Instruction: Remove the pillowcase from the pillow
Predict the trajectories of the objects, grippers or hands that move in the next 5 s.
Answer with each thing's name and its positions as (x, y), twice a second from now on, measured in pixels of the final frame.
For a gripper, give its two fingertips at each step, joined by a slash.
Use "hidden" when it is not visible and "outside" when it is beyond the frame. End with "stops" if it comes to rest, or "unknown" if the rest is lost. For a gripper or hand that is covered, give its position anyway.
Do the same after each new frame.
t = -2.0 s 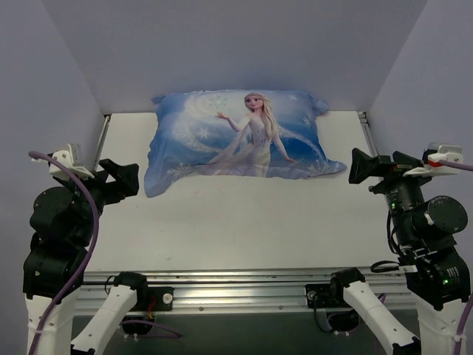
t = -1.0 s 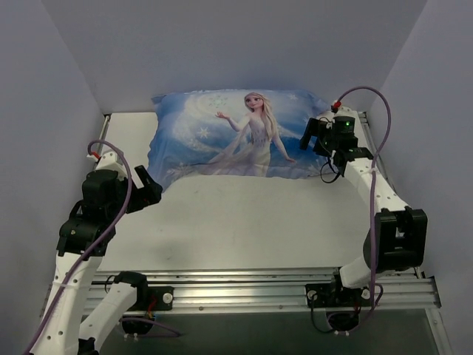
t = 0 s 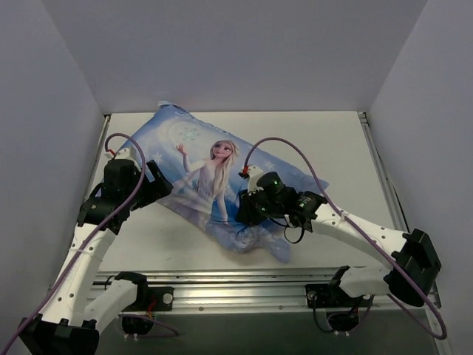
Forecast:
blue and pink pillowcase: (214, 179) (213, 185) (215, 189) (221, 190) (224, 188) (229, 185) (251, 187) (226, 189) (221, 202) (218, 207) (213, 206)
robot's left gripper: (149, 196)/(172, 186) (152, 198)/(172, 185) (168, 188)/(187, 177) (163, 175)/(183, 165) (177, 194)/(196, 185) (193, 199)/(210, 190) (208, 170)/(225, 161) (174, 197)/(191, 186) (138, 207)/(158, 192) (146, 204)/(167, 190) (172, 197)/(191, 184)
robot's right gripper: (236, 218)/(240, 216) (253, 164)/(272, 159) (248, 190)/(263, 187) (253, 175)/(272, 173) (247, 164)/(263, 173) (245, 156)/(247, 157) (236, 142)/(238, 141) (196, 185)/(199, 182) (173, 202)/(187, 188) (203, 191)/(223, 178) (235, 208)/(255, 202)

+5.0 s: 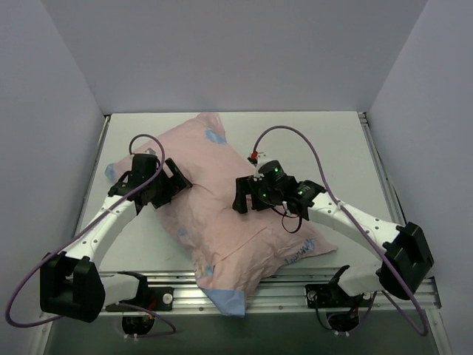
blue and pink pillowcase: (213, 206) (194, 172) (191, 169) (190, 168) (188, 167) (190, 168) stops
robot's left gripper: (172, 198)/(190, 184) (160, 162)/(179, 150) (190, 174)/(215, 178) (193, 170)/(218, 175) (193, 164)/(218, 166) (165, 161)/(189, 155) (158, 163)/(180, 153) (163, 163)/(184, 154) (164, 164)/(185, 154) (170, 167)/(190, 156) (174, 164)/(196, 158)
robot's right gripper: (233, 207)/(253, 201) (209, 155)/(230, 150) (247, 170)/(268, 168) (240, 187)/(254, 185) (247, 184)/(249, 183) (262, 190)/(264, 189) (301, 201)/(303, 201) (248, 160)/(266, 158) (245, 176)/(248, 175) (281, 193)/(282, 193) (282, 174)/(293, 176)

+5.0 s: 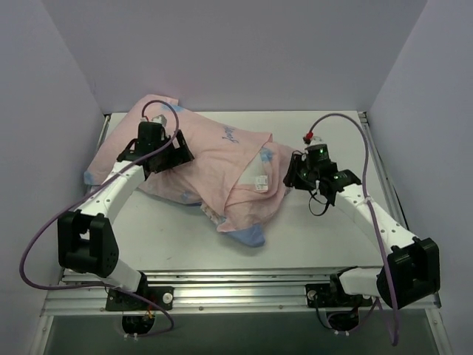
blue and pink pillowcase: (192, 166) (188, 163) (188, 163) (188, 166) (183, 175) (177, 180) (175, 182) (175, 176) (177, 175) (179, 179) (185, 191)
white pillow: (194, 163) (191, 161) (191, 161) (191, 162) (187, 170) (183, 175) (180, 176) (181, 171) (183, 170) (185, 174) (190, 185)
robot's left gripper: (173, 165)/(193, 158) (217, 137)/(240, 144) (240, 156)/(261, 165) (236, 171)/(236, 171) (229, 182)/(229, 182) (225, 186)/(225, 186) (220, 186)/(220, 186) (236, 164)/(236, 164) (239, 160)/(239, 160) (239, 163)/(239, 163) (233, 149)/(233, 149)
robot's right gripper: (284, 181)/(293, 182) (264, 158)/(282, 160) (266, 158)/(273, 159) (286, 165)/(287, 166) (284, 160)/(286, 161) (280, 160)/(281, 161) (274, 172)/(275, 173) (267, 153)/(283, 157) (244, 173)/(261, 177) (254, 181)/(256, 181) (280, 199)/(281, 199)

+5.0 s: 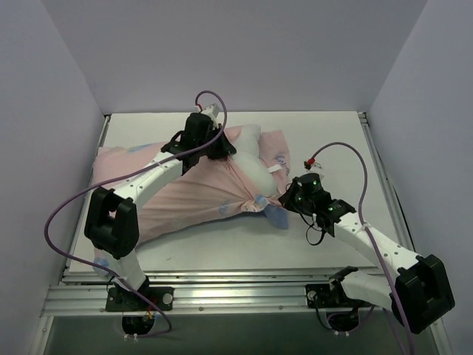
blue and pink pillowcase: (186, 192) (183, 192) (183, 194) (182, 192) (196, 174) (207, 158) (206, 157) (204, 155) (201, 154) stops
white pillow: (191, 186) (189, 186) (189, 188) (189, 186) (199, 168) (207, 153) (205, 152) (203, 150) (201, 149) (203, 149) (219, 155)
robot's left gripper: (234, 149)/(234, 149) (235, 147)/(235, 147) (229, 154)/(239, 153) (184, 184)/(205, 179) (189, 163)/(209, 161) (194, 161)/(214, 161) (205, 173)/(224, 175) (214, 179)/(233, 183) (219, 191)/(237, 196) (222, 193)/(222, 193) (195, 186)/(195, 186)
robot's right gripper: (280, 199)/(282, 200) (268, 209)/(276, 210) (267, 178)/(289, 176) (249, 185)/(266, 182) (237, 202)/(251, 195) (244, 192)/(263, 189) (253, 181)/(273, 182) (246, 180)/(261, 179) (248, 177)/(250, 177) (247, 176)/(250, 175) (267, 174)/(269, 174)

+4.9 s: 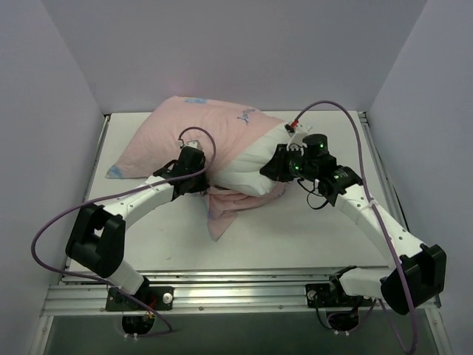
blue and pink pillowcase: (198, 151) (201, 155) (204, 160) (203, 161) (201, 160) (193, 169) (181, 184) (180, 180) (182, 181) (184, 178) (190, 165)
white pillow: (216, 152) (227, 164) (231, 170) (233, 171) (233, 169) (230, 171) (227, 180) (227, 178) (225, 182) stops
robot's left gripper: (204, 186)/(204, 186) (194, 188)/(195, 188) (211, 148)/(232, 152) (256, 137)/(274, 146) (263, 141)/(263, 141) (241, 138)/(241, 138) (188, 133)/(188, 133) (199, 123)/(199, 123) (198, 117)/(220, 117) (169, 167)/(194, 162) (183, 142)/(206, 139)
robot's right gripper: (261, 170)/(264, 170) (270, 195)/(272, 195) (274, 211)/(276, 210) (276, 206)/(278, 206) (277, 205)/(280, 205) (285, 200)/(288, 200) (291, 198)/(294, 199) (286, 202)/(290, 202) (271, 184)/(295, 178) (250, 185)/(273, 172) (234, 201)/(256, 184)

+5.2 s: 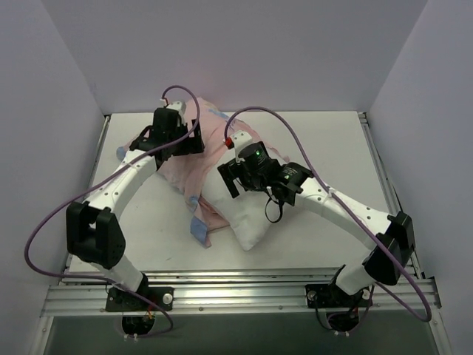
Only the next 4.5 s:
blue and pink pillowcase: (194, 157) (191, 155) (189, 152) (188, 149) (195, 149) (207, 149) (212, 150) stops
white pillow: (226, 180) (226, 178) (228, 172) (231, 168) (237, 177) (237, 193) (232, 201) stops
robot's left gripper: (180, 148)/(203, 146) (176, 173)/(199, 170) (180, 185)/(202, 183) (193, 192)/(206, 191) (186, 187)/(186, 187) (167, 188)/(169, 186) (163, 167)/(186, 161) (215, 136)/(237, 145) (237, 143)/(255, 156) (246, 151)/(246, 151)
robot's right gripper: (229, 184)/(254, 168) (229, 185)/(234, 182) (236, 166)/(238, 165) (236, 166)/(238, 165) (245, 162)/(247, 161) (263, 182)/(264, 181) (246, 193)/(268, 189) (246, 195)/(268, 193) (250, 196)/(252, 196) (253, 195)/(255, 194)

